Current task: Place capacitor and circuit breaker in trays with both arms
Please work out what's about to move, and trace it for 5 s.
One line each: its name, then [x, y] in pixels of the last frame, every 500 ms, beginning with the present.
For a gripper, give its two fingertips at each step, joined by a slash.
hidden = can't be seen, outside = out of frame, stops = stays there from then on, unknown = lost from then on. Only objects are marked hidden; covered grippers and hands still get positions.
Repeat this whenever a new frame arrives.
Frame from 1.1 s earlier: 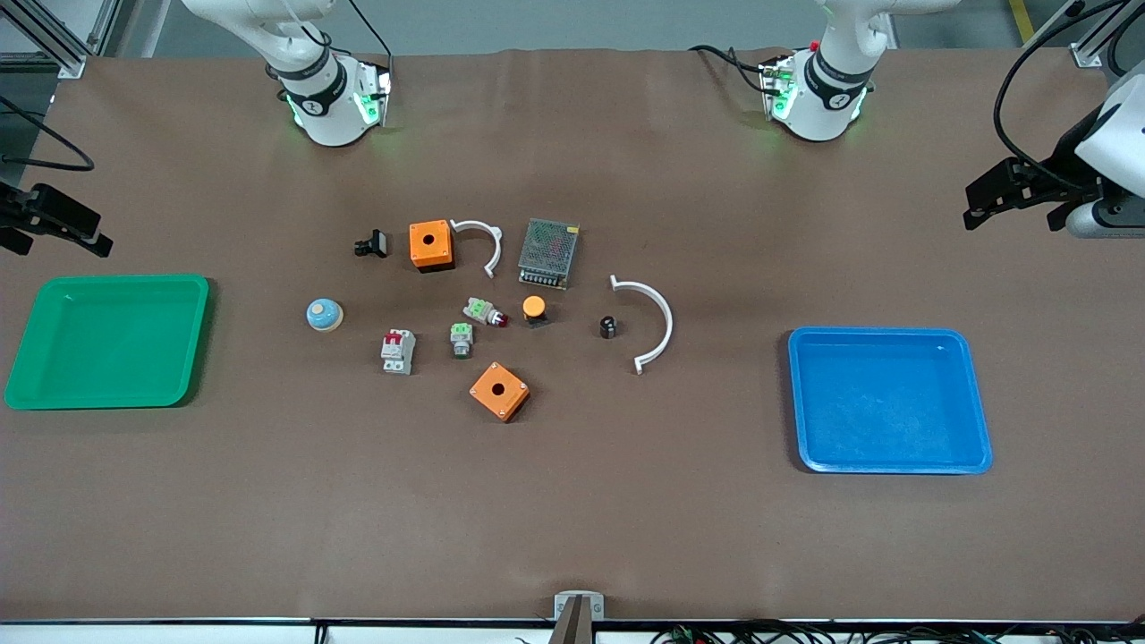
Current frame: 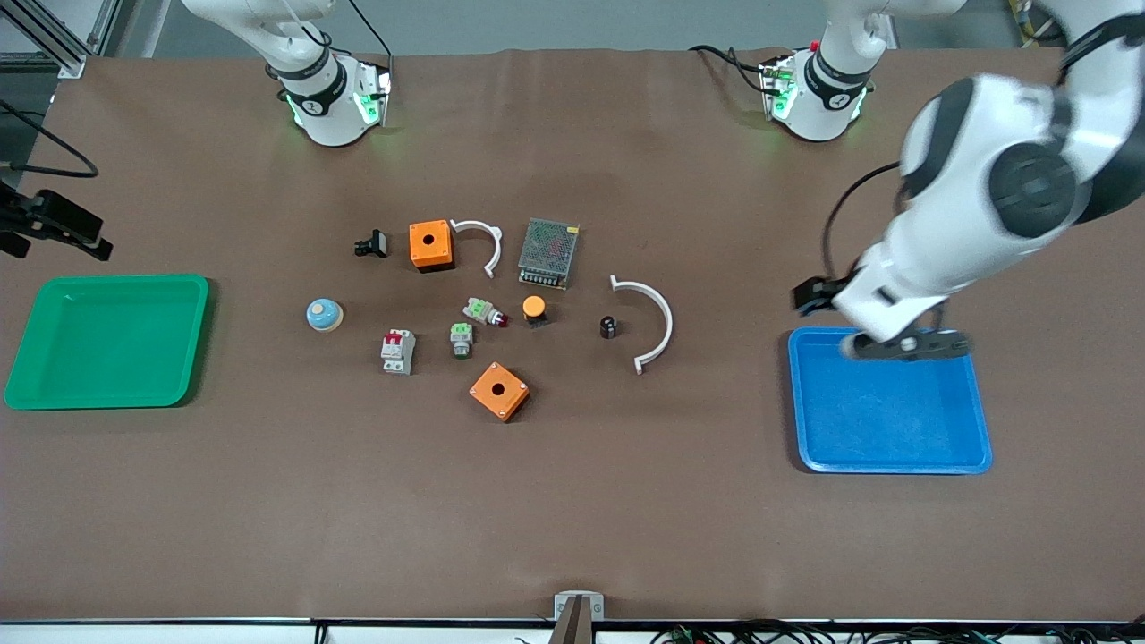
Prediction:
small black capacitor: [608, 327] [608, 327] hidden hidden hidden hidden hidden [769, 410] [863, 409] [892, 401] [908, 397]
white and red circuit breaker: [397, 351] [397, 351] [397, 351] [397, 351] [397, 351] [397, 351] [397, 351] [388, 350] [289, 345] [140, 339] [69, 338]
robot's left gripper: [805, 311]/[870, 310] [669, 342]/[720, 327] [604, 354]/[639, 337] [603, 347]/[630, 333] [597, 339]/[620, 327] [603, 342]/[617, 335] [672, 388]/[688, 379] [775, 416]/[793, 410] [891, 412]/[909, 407] [908, 403]/[926, 400] [901, 405]/[930, 402]
robot's right gripper: [33, 252]/[108, 254] [109, 281]/[180, 278] [225, 315]/[287, 308] [331, 342]/[382, 338] [359, 346]/[406, 344] [369, 347]/[414, 344] [384, 346]/[406, 345] [380, 347]/[400, 347] [264, 333]/[287, 334] [88, 321]/[112, 321] [43, 333]/[66, 334]

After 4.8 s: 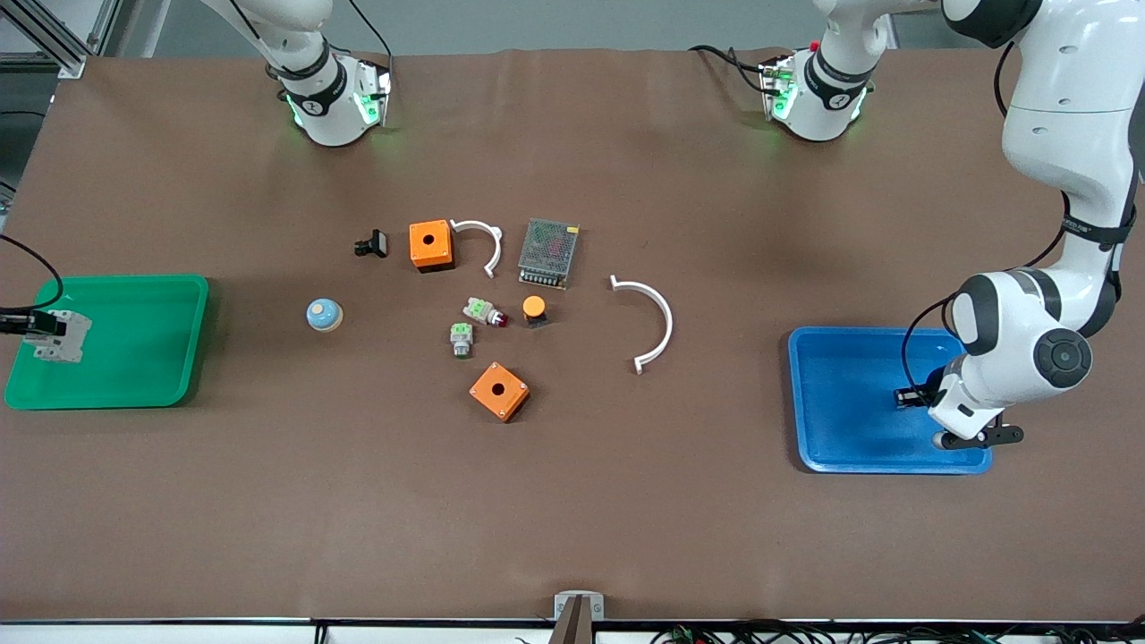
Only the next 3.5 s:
white and red circuit breaker: [61, 336] [79, 340] [97, 343] [109, 345] stops
robot's left gripper: [905, 403]/[922, 400] [908, 417]/[956, 411] [970, 401]/[1035, 396] [1003, 301]/[1085, 298] [974, 236]/[1058, 235] [961, 212]/[1044, 212] [961, 208]/[1043, 207] [981, 215]/[1064, 212]
robot's right gripper: [39, 329]/[63, 329] [66, 342]/[87, 342] [88, 341]/[107, 340] [90, 339]/[110, 338] [56, 337]/[106, 334] [99, 307]/[157, 306] [144, 300]/[206, 300] [80, 279]/[151, 280]

